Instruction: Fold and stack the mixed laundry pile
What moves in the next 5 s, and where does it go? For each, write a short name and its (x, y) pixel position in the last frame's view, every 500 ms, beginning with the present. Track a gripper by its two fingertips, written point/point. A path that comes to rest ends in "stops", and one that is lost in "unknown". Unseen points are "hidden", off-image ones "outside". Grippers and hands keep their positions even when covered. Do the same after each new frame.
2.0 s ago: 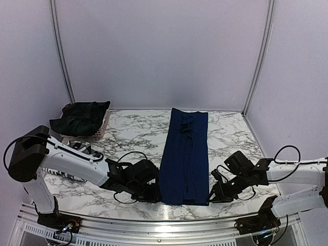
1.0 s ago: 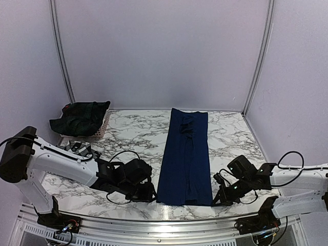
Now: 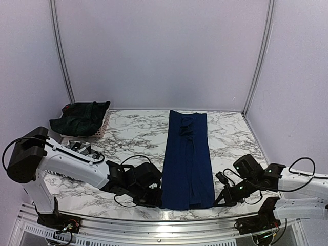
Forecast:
navy blue printed t-shirt: (188, 160) (188, 160) (188, 159) (187, 157) (187, 153) (187, 149) (187, 144) stops
robot's left gripper: (161, 205)/(161, 205) (162, 205)/(162, 205) (163, 207)/(163, 207) (166, 201)/(166, 201) (170, 155)/(170, 155) (167, 142)/(167, 142) (169, 136)/(169, 136) (164, 138)/(168, 136) (168, 137)/(178, 135) (173, 163)/(179, 160) (158, 164)/(164, 161)
robot's right gripper: (214, 205)/(214, 205) (214, 207)/(221, 208) (212, 206)/(212, 206) (212, 198)/(212, 198) (209, 160)/(209, 160) (202, 143)/(202, 143) (205, 139)/(205, 139) (201, 136)/(204, 138) (198, 130)/(204, 135) (195, 159)/(198, 163) (209, 155)/(213, 157)

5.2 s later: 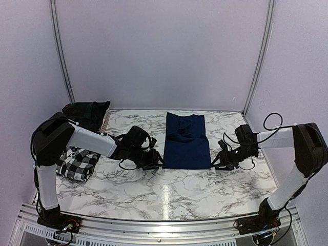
navy blue printed t-shirt: (187, 142) (187, 142) (184, 152) (183, 155) (182, 153) (178, 170) (178, 172) (179, 168) (179, 167) stops
robot's left gripper: (159, 167)/(165, 165) (165, 168)/(167, 167) (165, 181)/(165, 181) (166, 176)/(166, 176) (160, 150)/(160, 150) (157, 168)/(157, 168) (154, 166)/(154, 166) (157, 146)/(157, 146) (154, 146)/(154, 146) (155, 149)/(156, 149) (145, 135)/(160, 133)
robot's right gripper: (211, 165)/(216, 168) (208, 165)/(211, 167) (212, 170)/(212, 170) (217, 166)/(217, 166) (200, 145)/(200, 145) (196, 168)/(196, 168) (204, 168)/(204, 168) (205, 152)/(205, 152) (199, 147)/(199, 147) (197, 151)/(199, 151) (204, 130)/(209, 133)

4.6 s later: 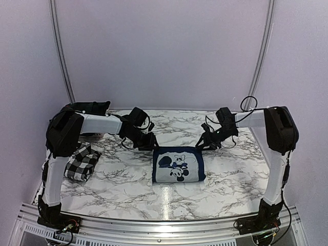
robot's left gripper: (152, 149)/(158, 148) (153, 139)/(167, 137) (170, 151)/(181, 146) (161, 149)/(173, 144) (168, 172)/(179, 167) (150, 158)/(164, 158) (192, 159)/(199, 175) (204, 179)/(204, 182) (203, 178)/(203, 178) (206, 176)/(206, 176) (206, 177)/(206, 177)
robot's right gripper: (197, 147)/(201, 149) (196, 136)/(201, 140) (180, 153)/(184, 159) (184, 144)/(187, 149) (183, 171)/(186, 177) (197, 160)/(200, 166) (213, 160)/(216, 167) (215, 168)/(219, 176) (213, 167)/(218, 177) (204, 162)/(209, 176) (198, 160)/(201, 168)

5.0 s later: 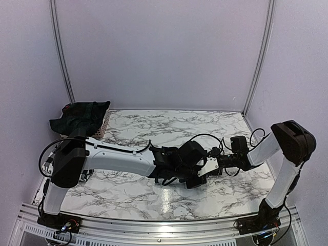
navy blue printed t-shirt: (180, 166) (183, 166) (203, 155) (249, 134) (212, 156) (192, 162) (191, 164) (176, 171) stops
robot's left gripper: (206, 177)/(206, 177) (201, 175)/(204, 182) (173, 145)/(189, 162) (151, 144)/(171, 156) (132, 139)/(153, 145) (127, 144)/(147, 145) (159, 156)/(177, 158) (141, 160)/(157, 158) (155, 177)/(163, 177) (138, 174)/(150, 171) (137, 167)/(148, 161)
robot's right gripper: (198, 160)/(200, 168) (197, 161)/(197, 161) (212, 141)/(212, 141) (245, 119)/(245, 119) (195, 160)/(195, 160) (164, 133)/(173, 133) (202, 162)/(207, 163) (182, 175)/(188, 176) (195, 192)/(198, 193) (198, 175)/(201, 177) (183, 158)/(188, 158)

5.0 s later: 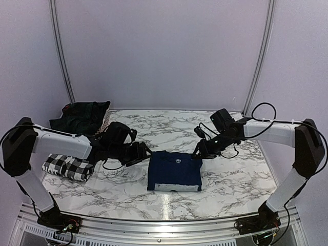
navy blue printed t-shirt: (175, 172) (175, 172) (175, 171) (174, 169) (174, 168) (174, 167) (174, 167) (175, 167) (175, 167) (170, 168) (161, 170)
robot's left gripper: (142, 160)/(153, 155) (150, 154)/(159, 153) (153, 154)/(153, 154) (148, 152)/(149, 152) (128, 140)/(145, 136) (113, 140)/(129, 132) (108, 151)/(124, 143) (105, 150)/(120, 142) (110, 160)/(124, 151) (127, 166)/(137, 153) (142, 170)/(149, 160)
robot's right gripper: (192, 157)/(196, 158) (201, 158)/(207, 160) (199, 155)/(199, 156) (196, 153)/(196, 153) (195, 126)/(202, 125) (158, 168)/(163, 160) (152, 192)/(156, 185) (146, 186)/(150, 178) (152, 184)/(152, 184) (147, 176)/(147, 176) (137, 171)/(137, 171)

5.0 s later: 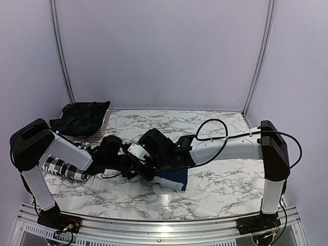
navy blue printed t-shirt: (162, 170) (154, 172) (130, 164) (106, 155) (94, 152) (84, 151) (75, 154) (66, 156) stops
black and white checkered garment: (72, 161) (72, 161) (72, 161) (72, 161) (72, 161) (71, 161) (69, 160) (65, 159) stops
robot's left gripper: (142, 171)/(150, 159) (140, 168)/(140, 167) (118, 153)/(118, 153) (99, 143)/(99, 143) (88, 135)/(89, 136) (74, 141)/(75, 141) (60, 145)/(60, 145) (42, 155)/(53, 154) (36, 135)/(53, 128) (60, 119)/(77, 113) (97, 122)/(116, 122)
robot's right gripper: (137, 171)/(137, 171) (137, 171)/(145, 161) (153, 157)/(170, 143) (163, 154)/(181, 142) (163, 155)/(182, 143) (163, 157)/(181, 145) (162, 158)/(180, 146) (162, 158)/(180, 146) (169, 152)/(188, 142) (198, 125)/(217, 123) (207, 136)/(225, 136)

